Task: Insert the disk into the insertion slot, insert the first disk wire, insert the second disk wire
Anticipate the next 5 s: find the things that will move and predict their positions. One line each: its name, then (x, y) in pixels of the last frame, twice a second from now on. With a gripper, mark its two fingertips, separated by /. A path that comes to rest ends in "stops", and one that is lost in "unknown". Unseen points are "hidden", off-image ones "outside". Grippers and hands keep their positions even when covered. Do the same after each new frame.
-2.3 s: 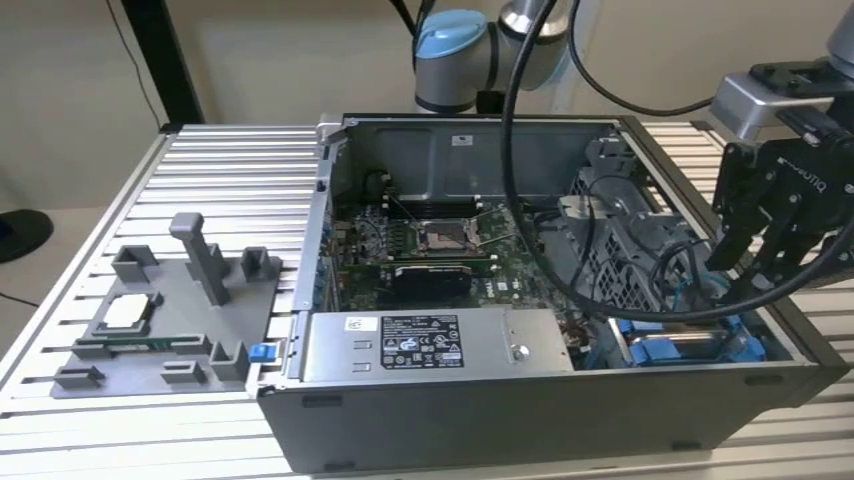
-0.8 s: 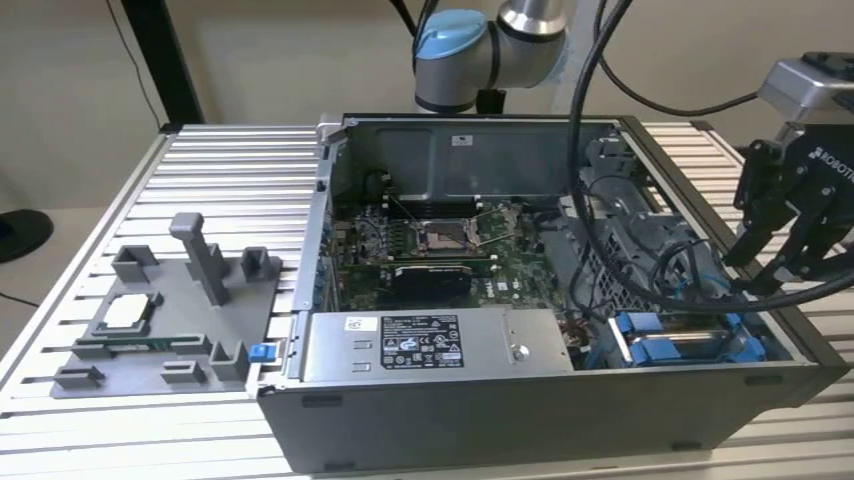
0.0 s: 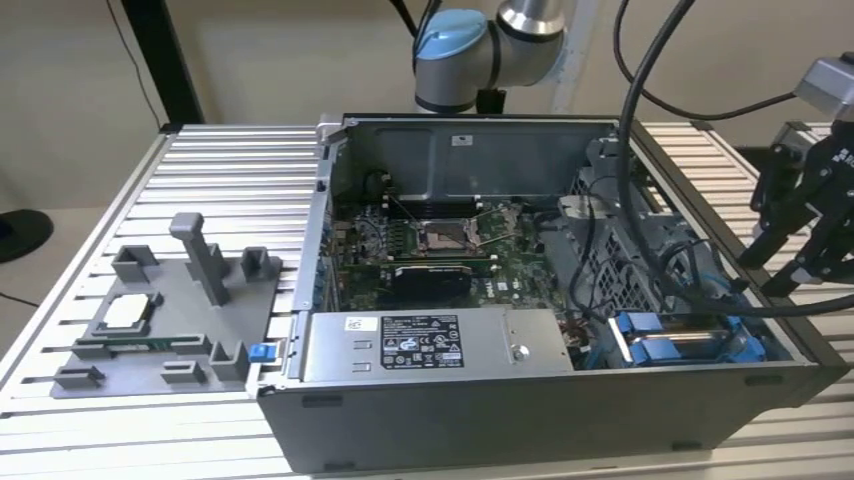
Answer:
gripper: (738, 235)/(805, 307) (736, 238)/(803, 311) (734, 238)/(800, 311) (732, 240)/(801, 313) (731, 243)/(801, 315) (726, 243)/(796, 315) (723, 242)/(792, 313) (723, 240)/(791, 311) (723, 241)/(791, 311) (722, 241)/(789, 312) (742, 283)/(742, 283)

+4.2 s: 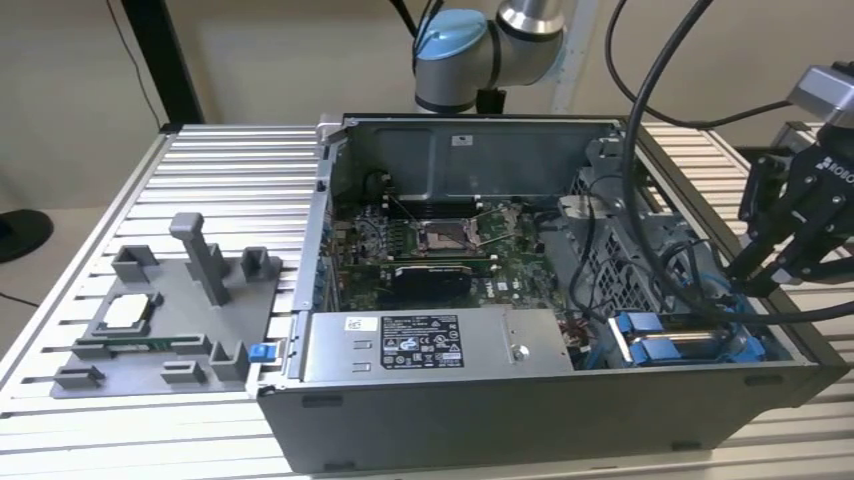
blue disk wire with black connector: (710, 283) (710, 283) (711, 283) (711, 283) (711, 282) (709, 280) (695, 278) (683, 275) (673, 273) stops
gripper: (722, 241)/(790, 312) (722, 241)/(789, 312) (742, 283)/(742, 283) (742, 283)/(742, 283) (743, 280)/(743, 280) (739, 275)/(739, 275) (725, 275)/(725, 275) (708, 276)/(708, 276) (692, 278)/(692, 278) stops

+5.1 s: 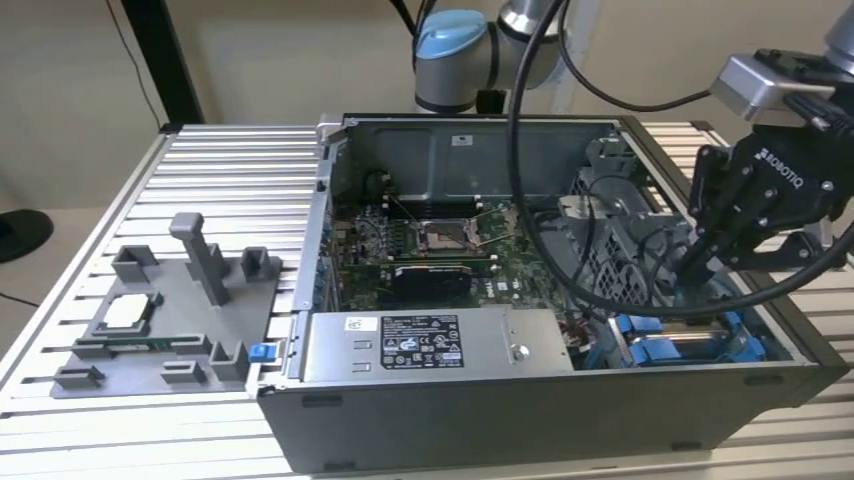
blue disk wire with black connector: (669, 271) (671, 275) (674, 280) (672, 282) (671, 284) (671, 284) (671, 285) (671, 285) stops
gripper: (687, 275)/(687, 275) (694, 284)/(694, 284) (697, 290)/(697, 290) (693, 292)/(693, 292) (693, 295)/(693, 295) (693, 296)/(693, 296) stops

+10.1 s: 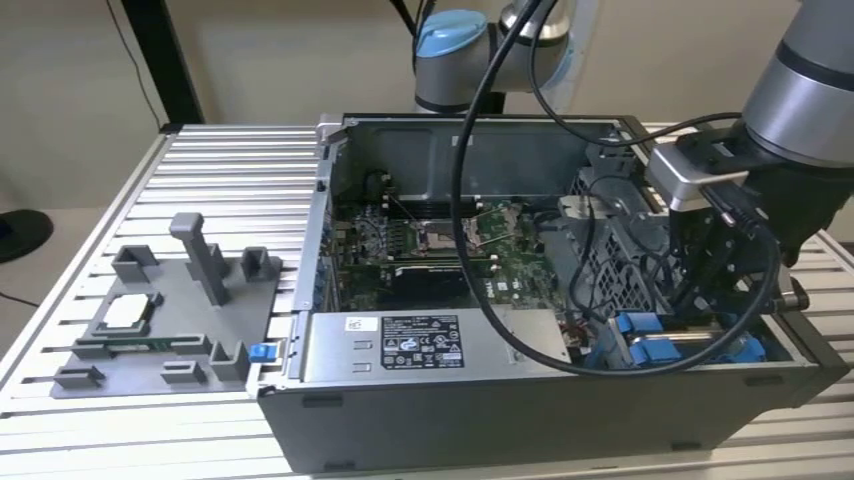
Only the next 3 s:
gripper: (681, 311)/(681, 311) (660, 268)/(715, 346) (662, 267)/(717, 345) (670, 253)/(728, 331) (678, 239)/(740, 318) (684, 230)/(747, 309) (685, 228)/(749, 307)

